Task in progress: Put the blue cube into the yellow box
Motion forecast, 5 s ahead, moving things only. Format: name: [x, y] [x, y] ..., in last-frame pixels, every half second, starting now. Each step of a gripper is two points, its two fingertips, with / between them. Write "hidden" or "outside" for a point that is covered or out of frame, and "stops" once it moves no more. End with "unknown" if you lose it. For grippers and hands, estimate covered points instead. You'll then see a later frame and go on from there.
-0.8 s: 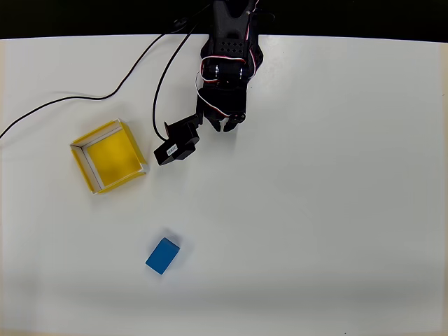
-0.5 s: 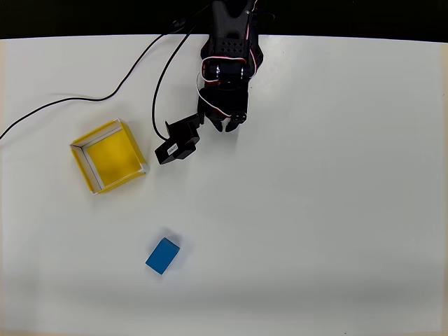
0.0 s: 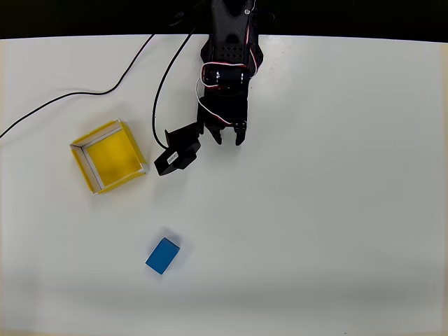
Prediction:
blue cube: [162, 255] [162, 255] [162, 255] [162, 255] [162, 256] [160, 256] [159, 256] [157, 258] [149, 242] [123, 198] [79, 151]
gripper: [221, 146]/[233, 147] [201, 200]/[227, 207] [156, 228]/[191, 248] [145, 242]/[180, 263] [146, 248]/[181, 269] [149, 251]/[180, 270] [151, 255]/[168, 265] [151, 255]/[167, 262] [143, 250]/[161, 257] [114, 199]/[132, 210] [71, 144]/[83, 160]

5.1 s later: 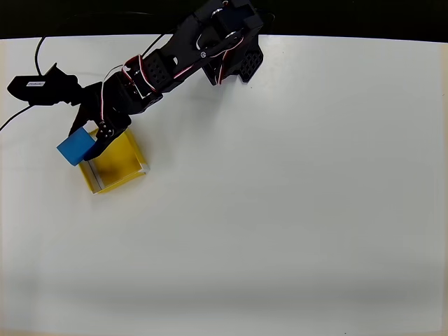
blue cube: [76, 146] [83, 155] [97, 158] [102, 157] [111, 154] stops
gripper: [70, 141]/[81, 157] [76, 149]/[87, 165] [92, 153]/[103, 168] [97, 152]/[108, 166] [98, 149]/[111, 168] [85, 160]/[95, 171] [153, 179]/[153, 179] [201, 150]/[201, 150] [213, 129]/[213, 129] stops

